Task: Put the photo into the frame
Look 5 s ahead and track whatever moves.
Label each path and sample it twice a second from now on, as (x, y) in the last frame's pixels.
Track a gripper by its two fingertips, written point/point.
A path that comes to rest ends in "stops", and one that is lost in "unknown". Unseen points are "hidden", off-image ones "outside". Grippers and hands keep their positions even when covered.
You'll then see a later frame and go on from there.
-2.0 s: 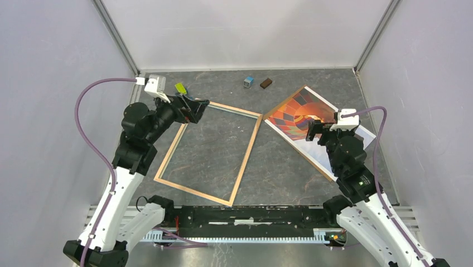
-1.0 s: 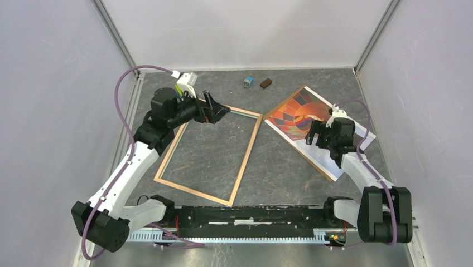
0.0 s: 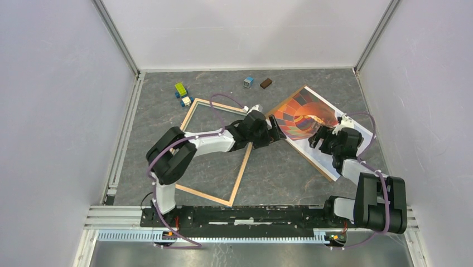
clear glazing sheet: (319, 132) (319, 132) (319, 132) (319, 132) (319, 132) (319, 132) (314, 131) (287, 133) (250, 144) stops
robot's left gripper: (269, 143)/(285, 137) (274, 136)/(288, 126) (276, 131)/(288, 119) (276, 131)/(287, 119) (280, 125)/(289, 114) (283, 123)/(288, 116) (286, 116)/(286, 116) (247, 107)/(247, 107) (208, 132)/(208, 132) (207, 133)/(208, 132) (203, 136)/(210, 128)
robot's right gripper: (310, 139)/(325, 144) (310, 137)/(325, 142) (309, 136)/(324, 141) (309, 136)/(323, 140) (309, 136)/(323, 140) (309, 135)/(323, 140) (309, 137)/(325, 141) (299, 138)/(317, 138) (284, 143)/(299, 142) (278, 142)/(291, 141) (271, 142)/(281, 143)

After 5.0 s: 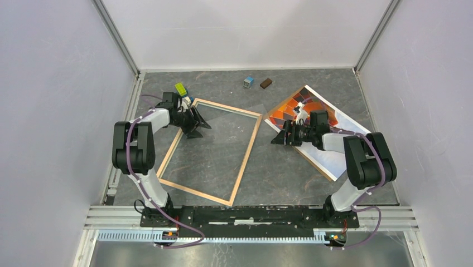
clear glazing sheet: (248, 145) (248, 146) (248, 147) (248, 153) (244, 141) (212, 124) (209, 125) (210, 135) (210, 143) (210, 149) (209, 151)
robot's left gripper: (203, 136)/(211, 128) (205, 140)/(213, 131) (208, 141)/(216, 131) (195, 132)/(209, 121) (195, 91)/(212, 88) (160, 73)/(178, 75) (182, 81)/(201, 78) (191, 98)/(211, 96) (192, 105)/(214, 105) stops
robot's right gripper: (271, 142)/(280, 143) (271, 147)/(276, 150) (269, 151)/(272, 152) (272, 153)/(272, 153) (266, 137)/(266, 137) (225, 108)/(225, 108) (226, 128)/(226, 128) (230, 138)/(230, 138) (232, 143)/(232, 143) (234, 148)/(234, 148) (233, 150)/(233, 150)

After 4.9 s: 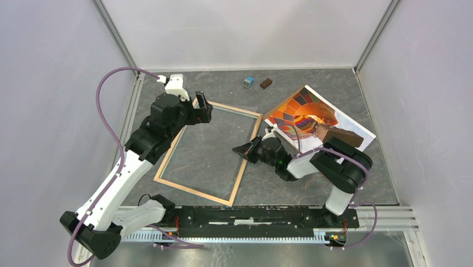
clear glazing sheet: (209, 150) (208, 151) (208, 151) (208, 151) (206, 145) (202, 133) (205, 143) (208, 150) stops
robot's right gripper: (233, 149)/(233, 149) (233, 151)/(233, 151) (233, 154)/(234, 155) (227, 153)/(229, 154) (224, 147)/(224, 147) (213, 131)/(213, 131) (221, 146)/(221, 146) (226, 150)/(226, 150) stops

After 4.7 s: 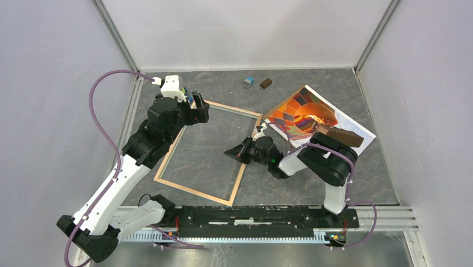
robot's right gripper: (226, 152)/(226, 152) (228, 152)/(228, 152) (228, 152)/(228, 152) (228, 152)/(228, 152) (228, 153)/(228, 153) (228, 154)/(228, 154) (228, 155)/(228, 155) (226, 152)/(229, 155) (224, 149)/(234, 155) (230, 149)/(244, 153) (256, 135)/(277, 131)

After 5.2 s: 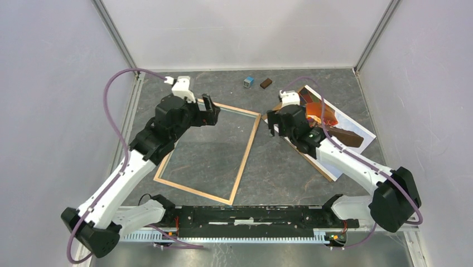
hot-air balloon photo: (320, 131) (320, 131) (320, 131) (320, 131) (319, 131) (319, 130) (319, 129) (319, 128) (322, 121) (321, 89) (245, 115)
robot's left gripper: (198, 108)/(220, 109) (249, 139)/(265, 136) (284, 145)/(301, 143) (303, 140)/(320, 137) (301, 142)/(317, 137) (301, 141)/(317, 136) (301, 141)/(317, 137) (301, 141)/(317, 137) (287, 136)/(305, 136) (204, 113)/(220, 119) (158, 118)/(173, 123)
robot's right gripper: (272, 125)/(293, 121) (305, 111)/(325, 114) (326, 127)/(345, 134) (349, 145)/(362, 158) (345, 140)/(356, 153) (344, 139)/(355, 150) (341, 139)/(352, 150) (343, 141)/(348, 147) (345, 136)/(345, 136) (325, 68)/(325, 68) (218, 114)/(218, 114)

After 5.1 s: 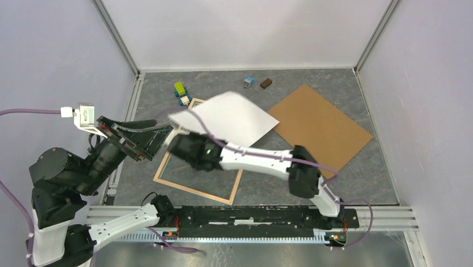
hot-air balloon photo: (224, 122) (215, 137) (210, 143) (209, 145) (208, 146) stops
robot's left gripper: (158, 119)/(173, 124) (157, 119)/(173, 124) (156, 119)/(172, 123) (159, 118)/(176, 122) (162, 117)/(179, 121) (163, 117)/(181, 120) (163, 117)/(181, 120) (165, 118)/(183, 121) (164, 118)/(181, 122) (163, 118)/(179, 123) (172, 118)/(190, 122)
robot's right gripper: (207, 132)/(207, 132) (200, 156)/(200, 156) (193, 164)/(193, 164) (195, 167)/(195, 167) (192, 167)/(192, 167) (198, 165)/(198, 165) (199, 163)/(199, 163) (202, 167)/(203, 157) (191, 165)/(194, 153) (186, 176)/(194, 157) (228, 150)/(244, 139)

